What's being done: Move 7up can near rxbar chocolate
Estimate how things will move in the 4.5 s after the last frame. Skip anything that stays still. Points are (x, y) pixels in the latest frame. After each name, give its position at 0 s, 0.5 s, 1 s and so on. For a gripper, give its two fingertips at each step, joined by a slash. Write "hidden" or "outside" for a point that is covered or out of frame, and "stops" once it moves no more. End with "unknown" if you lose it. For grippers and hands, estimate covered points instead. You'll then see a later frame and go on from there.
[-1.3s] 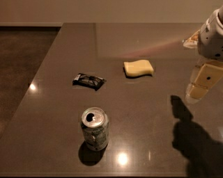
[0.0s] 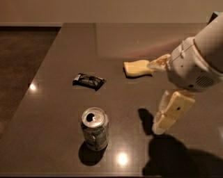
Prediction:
7up can: (95, 129) (95, 129) (95, 129) (94, 129) (91, 128) (97, 105) (101, 86) (101, 82) stops
robot gripper: (147, 66)/(156, 132) (122, 78)/(130, 148) (103, 92)/(109, 158) (89, 103)/(93, 156) (81, 110)/(82, 139) (88, 87)/(88, 111) (95, 69)/(93, 89) (96, 66)/(94, 83) (97, 65)/(94, 83) (97, 65)/(93, 85)

